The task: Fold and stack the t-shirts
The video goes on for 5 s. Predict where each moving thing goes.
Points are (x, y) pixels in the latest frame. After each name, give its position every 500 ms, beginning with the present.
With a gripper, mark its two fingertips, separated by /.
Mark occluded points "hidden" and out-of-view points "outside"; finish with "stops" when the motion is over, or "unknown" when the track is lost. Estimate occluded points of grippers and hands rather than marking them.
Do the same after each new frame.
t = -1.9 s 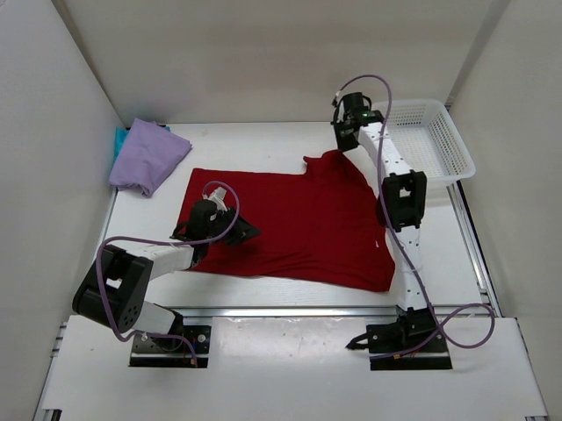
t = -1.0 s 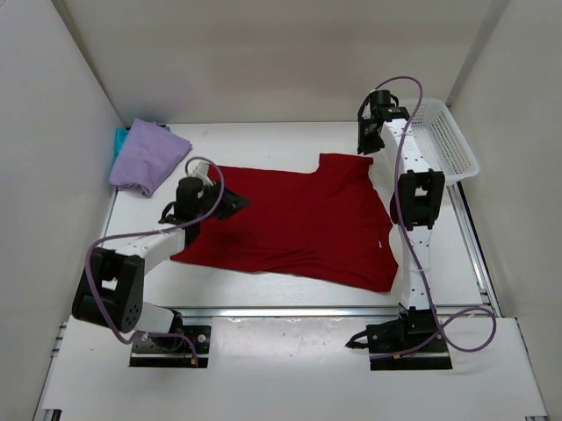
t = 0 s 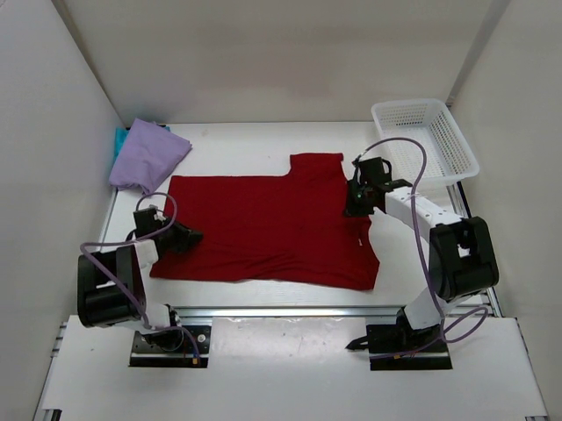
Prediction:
robot's left gripper: (200, 236)/(201, 234) (199, 177)/(201, 173) (174, 184)/(179, 179) (168, 178)/(175, 173) (174, 179)/(174, 179) (180, 174)/(180, 174) (186, 175)/(186, 175) (187, 173)/(187, 173) (187, 174)/(187, 174) (186, 171)/(186, 171) (173, 191)/(173, 191)
robot's right gripper: (342, 213)/(345, 214) (345, 172)/(349, 173) (333, 192)/(338, 193) (327, 193)/(331, 194) (331, 184)/(337, 185) (344, 147)/(352, 150) (332, 146)/(341, 149) (332, 153)/(338, 154) (333, 151)/(335, 151) (342, 144)/(344, 145) (347, 188)/(349, 188)

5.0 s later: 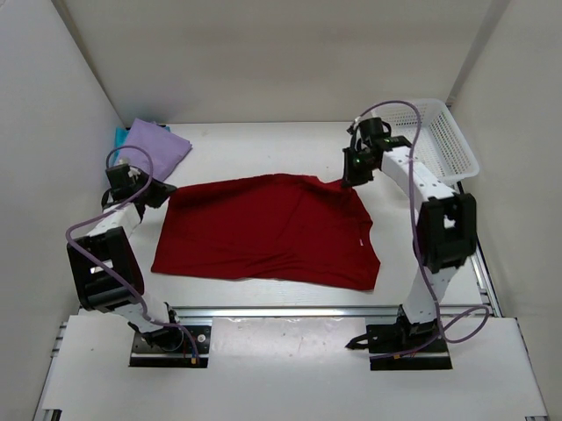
red t-shirt: (268, 231) (268, 241) (269, 245) (271, 246) stops
robot's left gripper: (175, 187)/(175, 187) (169, 187)/(169, 187) (170, 219)/(170, 218) (174, 200)/(176, 195) (210, 234)/(212, 231) (217, 238)/(219, 236) (221, 237)/(223, 234) (228, 231)/(230, 228) (212, 242)/(214, 238) (234, 228)/(236, 225) (237, 239)/(240, 236)
robot's right gripper: (342, 185)/(345, 186) (365, 205)/(367, 205) (361, 250)/(364, 250) (353, 248)/(356, 249) (315, 222)/(326, 221) (314, 228)/(316, 228) (302, 264)/(306, 263) (340, 246)/(342, 246) (359, 263)/(363, 265) (319, 267)/(321, 267) (315, 263)/(318, 263)

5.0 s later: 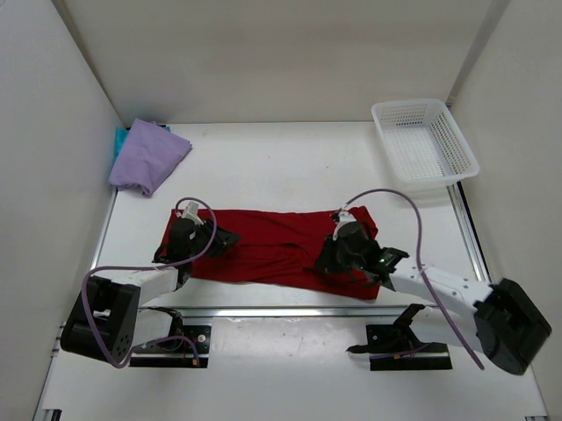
red t-shirt: (272, 250) (272, 250) (275, 251) (261, 217) (256, 204) (256, 203) (256, 203) (258, 204) (295, 222) (300, 225) (300, 225)
robot's left gripper: (237, 239)/(240, 236) (240, 240)/(243, 238) (253, 229)/(257, 227) (252, 243)/(256, 241) (236, 243)/(241, 241) (230, 235)/(236, 233) (227, 231)/(232, 228) (231, 231)/(236, 229) (237, 246)/(243, 244) (240, 286)/(252, 288) (245, 294)/(258, 295)
robot's right gripper: (315, 263)/(318, 263) (354, 268)/(355, 269) (336, 245)/(338, 245) (306, 186)/(308, 186) (296, 146)/(302, 145) (261, 255)/(272, 253) (238, 251)/(244, 252) (257, 242)/(259, 243) (326, 245)/(336, 251) (322, 287)/(336, 289) (314, 312)/(326, 315)

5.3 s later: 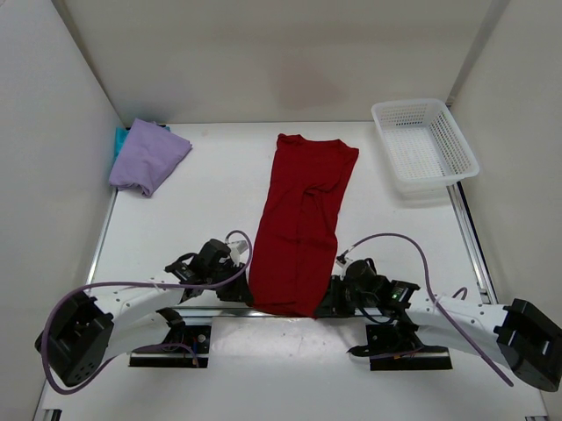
red t-shirt: (300, 225) (303, 211) (306, 199) (307, 194) (308, 190) (307, 191) (301, 199) (296, 205) (295, 208) (294, 215) (294, 211)
robot's left gripper: (252, 300)/(253, 300) (255, 282)/(255, 282) (261, 230)/(261, 230) (272, 190)/(272, 190) (271, 181)/(278, 175) (280, 190)/(285, 187) (260, 243)/(265, 240) (247, 247)/(258, 242) (259, 257)/(259, 257) (248, 269)/(248, 269) (250, 205)/(250, 205)
robot's right gripper: (313, 314)/(316, 315) (310, 300)/(312, 301) (341, 247)/(342, 248) (344, 209)/(346, 210) (343, 188)/(345, 190) (338, 198)/(342, 200) (328, 242)/(329, 243) (332, 249)/(343, 252) (332, 256)/(334, 257) (327, 278)/(329, 278) (340, 217)/(342, 217)

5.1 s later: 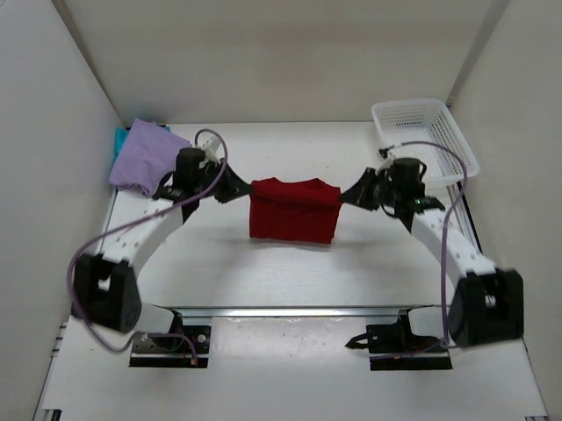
red t-shirt: (294, 210) (295, 204) (295, 201) (293, 203) (292, 204) (292, 204) (292, 204) (304, 202) (282, 156) (180, 159) (161, 161)
robot's left gripper: (253, 189)/(253, 189) (253, 176)/(259, 171) (272, 183)/(278, 179) (256, 230)/(261, 226) (251, 192)/(258, 187) (255, 191)/(262, 185) (234, 196)/(249, 186) (272, 206)/(276, 204) (282, 145)/(282, 145) (141, 170)/(143, 149) (153, 195)/(156, 173)
robot's right gripper: (339, 198)/(341, 198) (333, 174)/(336, 176) (324, 186)/(326, 186) (320, 224)/(321, 225) (322, 189)/(324, 190) (322, 197)/(324, 198) (316, 190)/(326, 194) (327, 215)/(337, 219) (337, 222)/(347, 226) (322, 238)/(332, 241) (314, 256)/(331, 257)

